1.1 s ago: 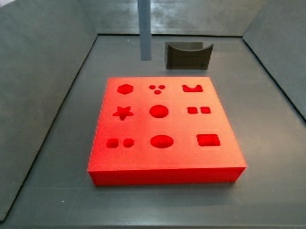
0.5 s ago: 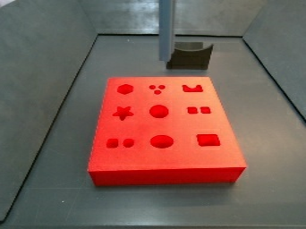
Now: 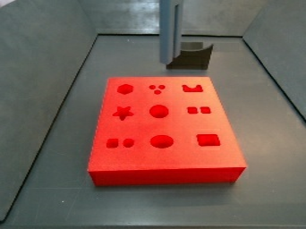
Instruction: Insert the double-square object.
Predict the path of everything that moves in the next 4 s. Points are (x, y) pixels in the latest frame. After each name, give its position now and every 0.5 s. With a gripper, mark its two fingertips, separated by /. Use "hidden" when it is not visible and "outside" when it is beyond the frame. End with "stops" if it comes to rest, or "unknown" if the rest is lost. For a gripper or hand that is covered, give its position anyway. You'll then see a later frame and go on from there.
blue-gray double-square peg: (171, 26) (180, 30) (189, 34) (202, 41) (212, 52) (212, 61) (207, 67) (207, 78) (205, 88)
gripper: outside outside outside (210, 16)/(198, 8) (221, 38)/(215, 27) (214, 49)/(209, 38) (214, 54)/(207, 43) (218, 67)/(212, 55) (210, 81)/(205, 69)

